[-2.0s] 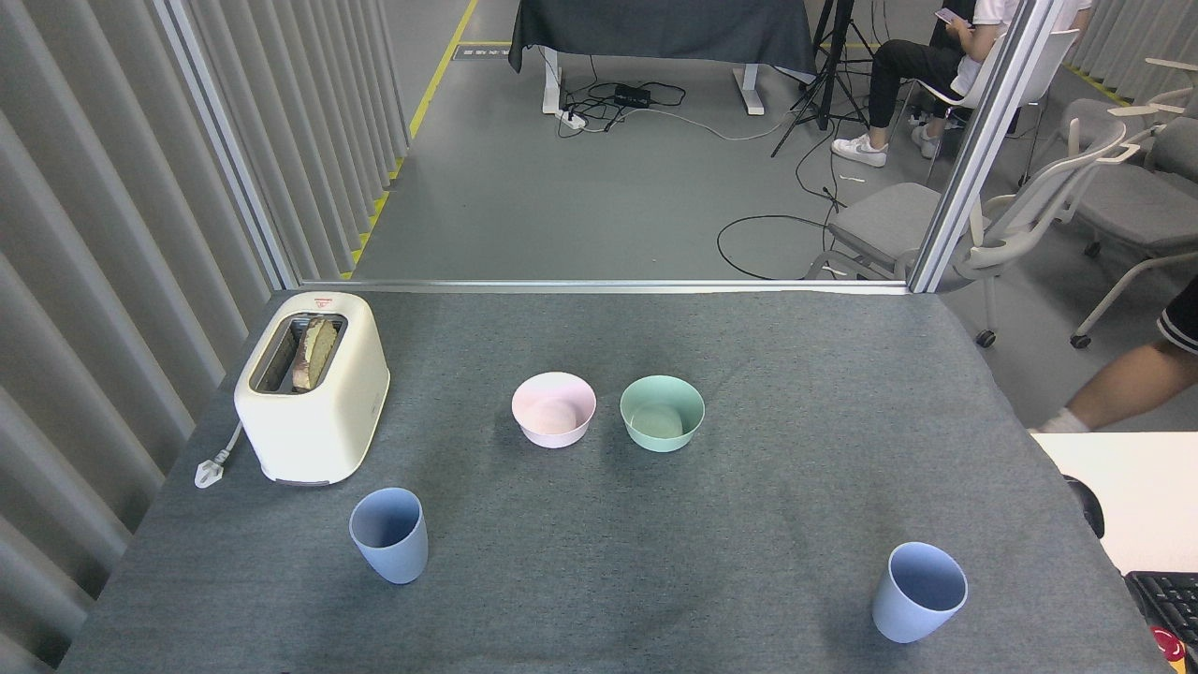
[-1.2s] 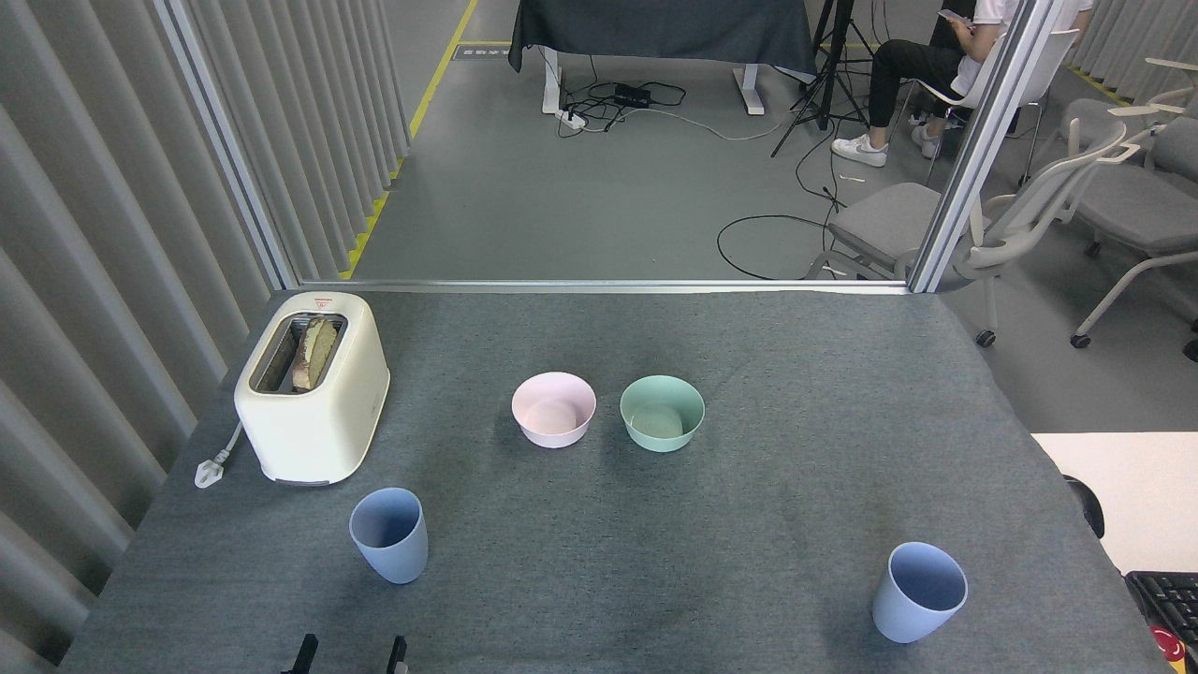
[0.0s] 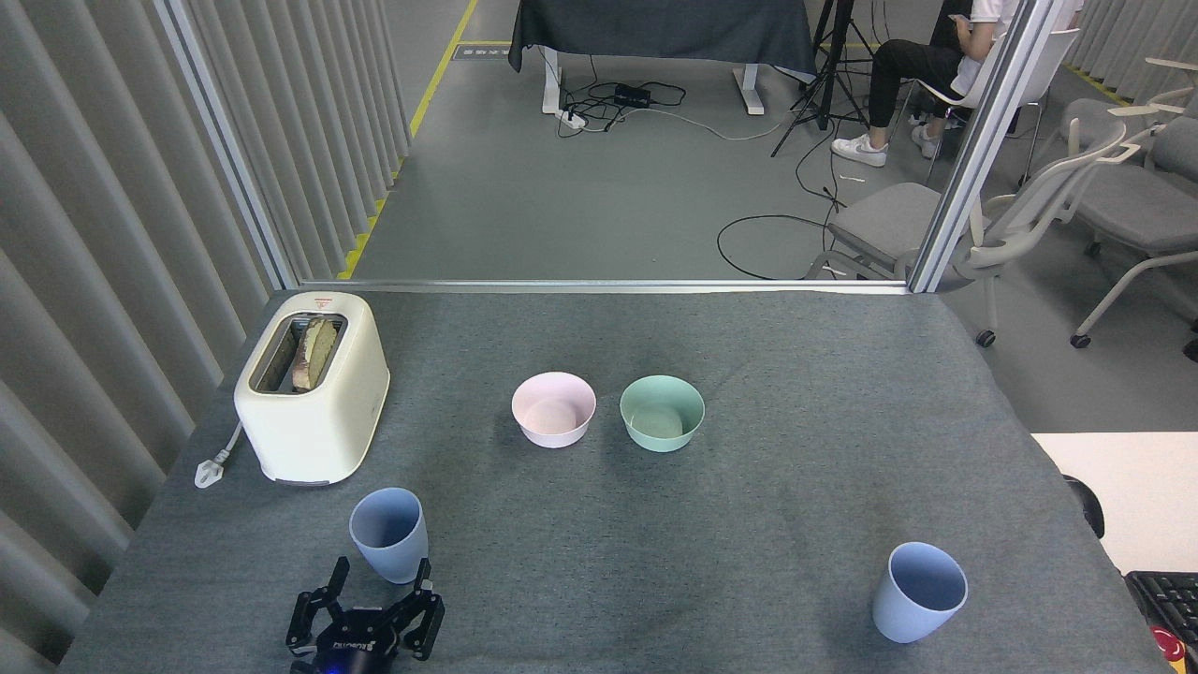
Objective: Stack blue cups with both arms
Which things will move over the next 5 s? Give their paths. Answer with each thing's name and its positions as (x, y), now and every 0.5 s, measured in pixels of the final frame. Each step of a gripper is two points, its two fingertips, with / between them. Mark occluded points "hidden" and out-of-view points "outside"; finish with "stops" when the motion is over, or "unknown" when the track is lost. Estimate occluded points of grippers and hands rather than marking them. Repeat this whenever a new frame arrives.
blue cup: (389, 535) (391, 534) (390, 534) (418, 526) (534, 550) (596, 568) (602, 571) (609, 577) stops
robot's left gripper: (359, 562)/(432, 565) (375, 540)/(447, 545) (379, 532)/(441, 536) (393, 520)/(440, 525) (553, 542)/(598, 567) (593, 558)/(639, 587) (591, 562)/(645, 597) (600, 568)/(654, 605) (596, 569)/(658, 614) (586, 594)/(650, 639) (483, 629)/(553, 665)

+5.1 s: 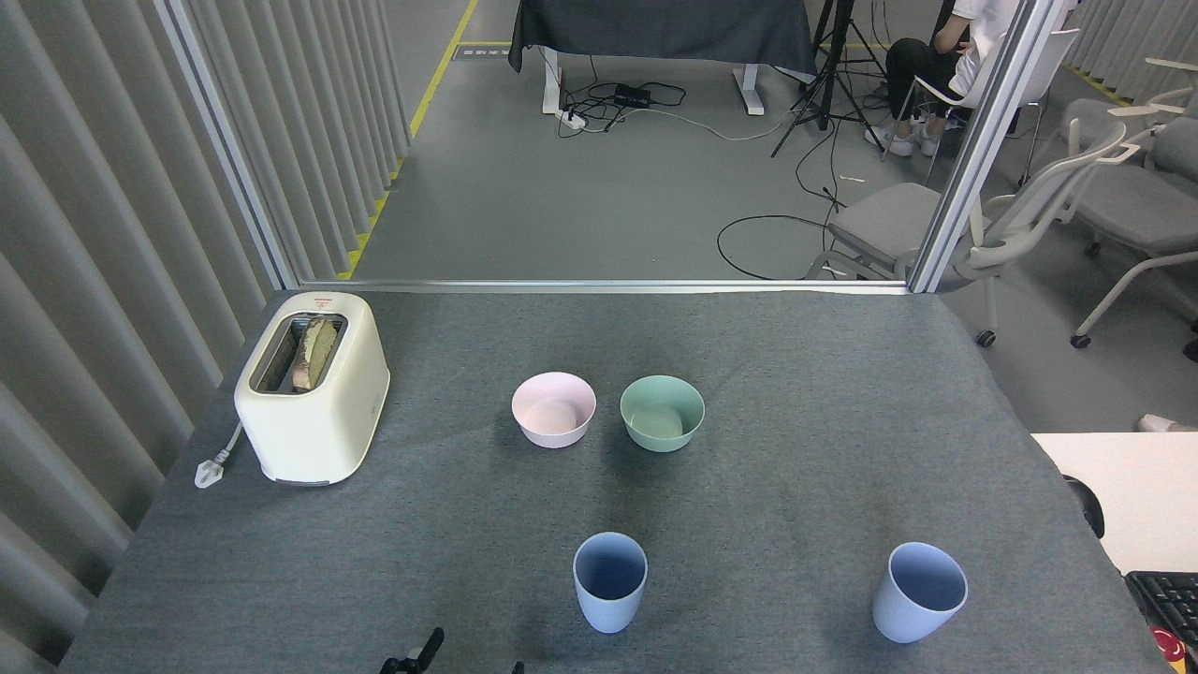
blue cup: (919, 592) (919, 592) (919, 592) (919, 592) (919, 592) (918, 589) (899, 562) (782, 503) (637, 516) (624, 543) (614, 560)
robot's left gripper: (464, 635)/(536, 669) (400, 662)/outside (396, 663)/outside (397, 664)/outside (397, 664)/outside (397, 664)/outside (398, 672)/outside stops
robot's right gripper: outside (972, 672)/(889, 671) (933, 625)/(855, 628) (938, 619)/(860, 621) (952, 609)/(872, 609) (938, 584)/(863, 585) (924, 561)/(870, 563) (742, 473)/(689, 489) (647, 495)/(589, 522) (640, 525)/(583, 551) (644, 526)/(568, 558)

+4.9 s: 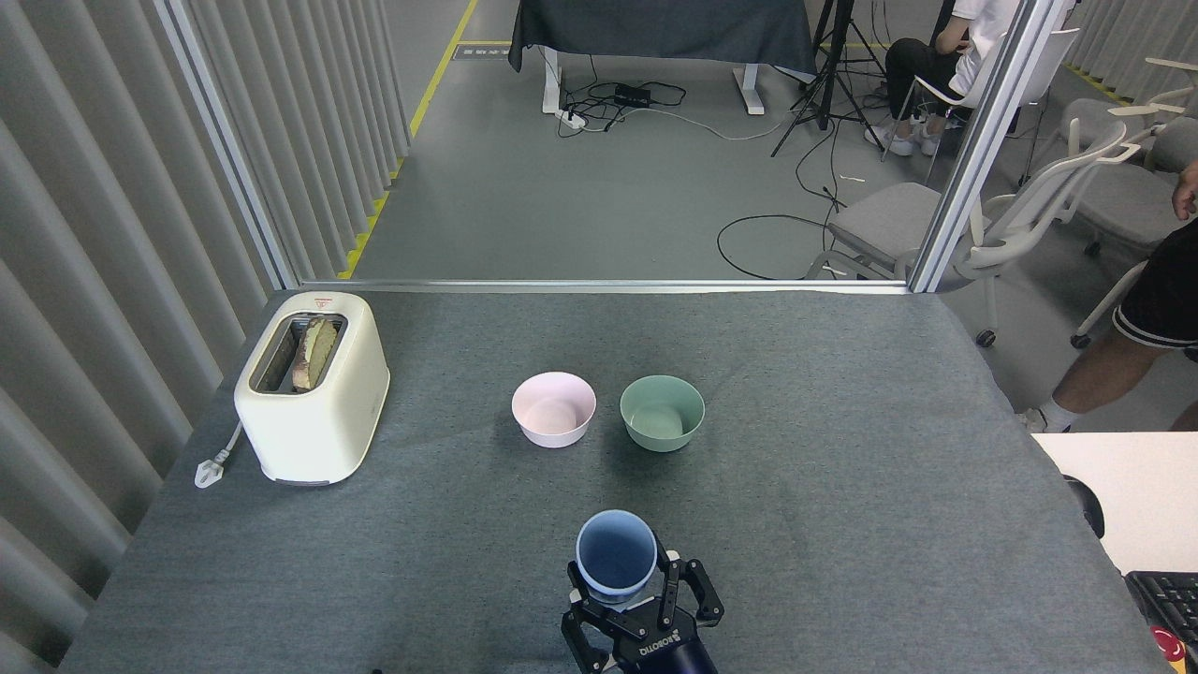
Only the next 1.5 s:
robot's left gripper: outside outside (395, 670)/outside (332, 657)/(413, 664)
robot's right gripper: (643, 531)/(567, 563) (761, 478)/(680, 490) outside outside

